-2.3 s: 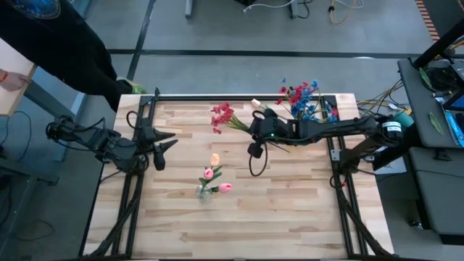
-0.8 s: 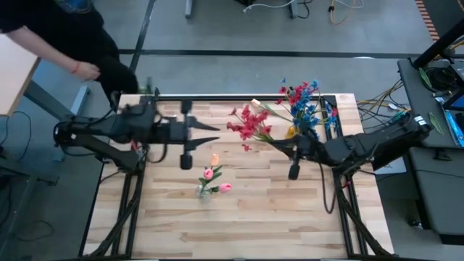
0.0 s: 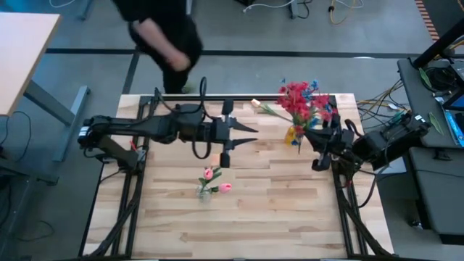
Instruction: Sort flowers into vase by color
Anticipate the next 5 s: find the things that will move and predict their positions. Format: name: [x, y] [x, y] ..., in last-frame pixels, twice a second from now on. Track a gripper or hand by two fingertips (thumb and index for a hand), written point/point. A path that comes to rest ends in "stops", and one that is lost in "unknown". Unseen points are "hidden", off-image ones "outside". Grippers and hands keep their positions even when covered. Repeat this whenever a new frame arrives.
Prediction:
red flower bunch: [302, 110] [309, 107] [316, 104] [317, 103] [312, 104] [328, 100] [328, 95] [328, 91] [328, 88] stops
blue flower bunch: [306, 111] [306, 114] [305, 118] [305, 120] [304, 120] [305, 118] [305, 117] stops
hand on the left: [188, 62]/[183, 69] [229, 55]/[223, 61] [269, 48]/[262, 53] [293, 44]/[286, 48] outside [394, 9]/[398, 13] outside outside outside [389, 15]/[382, 19] outside
robot's left gripper: [258, 133]/[258, 138] [272, 131]/[271, 136] [282, 128]/[281, 133] [282, 132]/[280, 136] [282, 131]/[280, 135] [285, 136]/[283, 140] [288, 137]/[287, 141] [290, 129]/[289, 137] [290, 125]/[290, 137] [291, 122]/[292, 135] [295, 121]/[296, 135]
robot's right gripper: [303, 130]/[304, 130] [313, 126]/[313, 126] [317, 122]/[317, 122] [315, 124]/[315, 124] [310, 127]/[310, 127] [317, 121]/[317, 121] [317, 114]/[317, 114] [318, 108]/[318, 108] [316, 107]/[316, 107] stops

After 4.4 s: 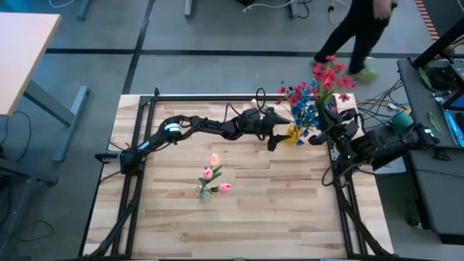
red flower bunch: [328, 88] [327, 87] [326, 87] [325, 86] [320, 84] [316, 82] [312, 81] [307, 84] [308, 88] stops
hand on the left: [389, 15]/[382, 19] outside outside outside outside outside [395, 3]/[390, 7] [389, 8]/[383, 12] [385, 7]/[379, 11] [389, 9]/[383, 13] [389, 10]/[384, 15]
robot's right gripper: [314, 108]/[315, 107] [313, 108]/[313, 108] [313, 108]/[313, 108] [313, 106]/[314, 106] [309, 103]/[309, 103] [310, 101]/[310, 101] [304, 101]/[304, 101] [304, 102]/[304, 102] [306, 106]/[306, 106] stops

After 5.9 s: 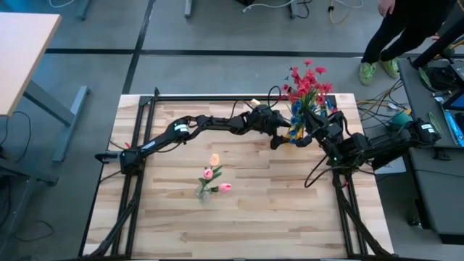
red flower bunch: [307, 91] [307, 91] [307, 93] [307, 94] [311, 97] [315, 100] [326, 102] [344, 94] [318, 90] [303, 96] [323, 95]
hand on the left: [391, 12]/[385, 17] [406, 17]/[399, 22] [439, 17]/[432, 20] outside outside outside outside outside outside outside outside
robot's left gripper: [293, 127]/[294, 140] [284, 126]/[286, 140] [283, 125]/[285, 139] [283, 121]/[285, 135] [285, 116]/[286, 131] [279, 116]/[281, 129] [284, 117]/[282, 131] [283, 116]/[281, 130] [278, 121]/[276, 134] [282, 125]/[281, 138] [294, 124]/[294, 138]
robot's right gripper: [305, 109]/[305, 109] [305, 109]/[305, 109] [305, 111]/[305, 111] [306, 111]/[306, 111] [307, 115]/[308, 115] [309, 118]/[309, 117] [313, 116]/[314, 116] [326, 106]/[326, 106] [311, 112]/[311, 112] [302, 116]/[302, 116] [315, 114]/[315, 114]

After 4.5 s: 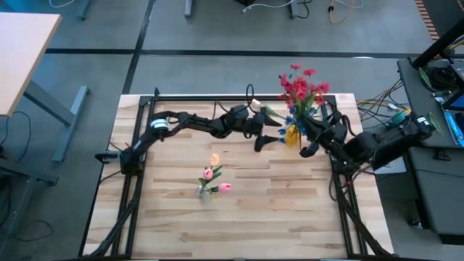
red flower bunch: [303, 96] [323, 95] [333, 89] [332, 86] [331, 85] [329, 83] [323, 84] [316, 86] [310, 88] [304, 90] [305, 91]
blue flower bunch: [299, 117] [302, 115] [306, 111] [306, 109] [306, 109] [305, 109] [303, 108] [300, 107] [298, 106] stops
robot's left gripper: [282, 125]/[281, 138] [294, 124]/[294, 138] [300, 122]/[300, 137] [300, 125]/[300, 136] stops
robot's right gripper: [302, 116]/[302, 116] [315, 114]/[315, 114] [319, 111]/[319, 111] [316, 107]/[316, 107] [315, 106]/[315, 106] [312, 102]/[312, 102] [309, 101]/[309, 101] [306, 104]/[306, 104] [304, 104]/[304, 104] [298, 106]/[298, 106] [299, 106]/[300, 105]

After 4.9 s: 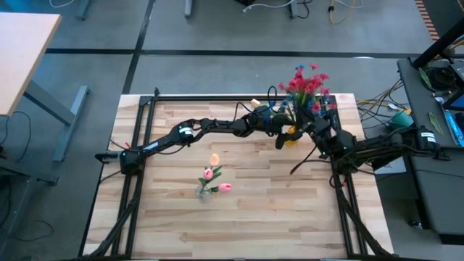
red flower bunch: [304, 91] [310, 95] [308, 101] [305, 106] [306, 108] [307, 109] [308, 111] stops
robot's left gripper: [300, 127]/[300, 137] [300, 126]/[300, 137] [300, 126]/[300, 137] [300, 126]/[300, 137] [300, 127]/[300, 137] [300, 126]/[300, 137] [298, 127]/[299, 139] [299, 126]/[298, 139] [296, 123]/[295, 136] [296, 126]/[294, 138] [289, 122]/[288, 134]
robot's right gripper: [299, 106]/[299, 105] [298, 109]/[304, 106] [296, 111]/[297, 110] [296, 117]/[296, 117] [296, 119]/[296, 118] [290, 120]/[298, 116] [291, 124]/[302, 116] [292, 127]/[303, 118] stops

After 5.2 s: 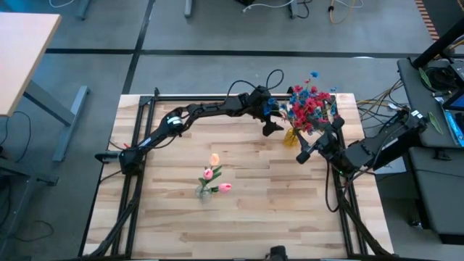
hand on the left: outside outside [240, 252]/[249, 233] [240, 248]/[250, 230] [238, 247]/[246, 230] [235, 244]/[240, 229] [230, 255]/[233, 237] [196, 253]/[212, 233] [197, 232]/[215, 212] [201, 243]/[216, 226] [191, 260]/[192, 246]
robot's left gripper: [283, 117]/[284, 129] [269, 118]/[273, 129] [263, 101]/[263, 115] [265, 95]/[266, 108] [258, 95]/[261, 106] [256, 83]/[263, 93] [254, 58]/[262, 70] [237, 68]/[235, 85] [237, 61]/[233, 76] [242, 63]/[240, 79] [228, 44]/[233, 61]
robot's right gripper: [295, 129]/[305, 118] [294, 129]/[304, 119] [293, 130]/[304, 120] [293, 131]/[303, 120] [293, 131]/[303, 120] [293, 129]/[304, 118] [289, 125]/[301, 113] [298, 109]/[311, 98] [297, 112]/[309, 102] [290, 91]/[302, 81] [291, 54]/[302, 47]

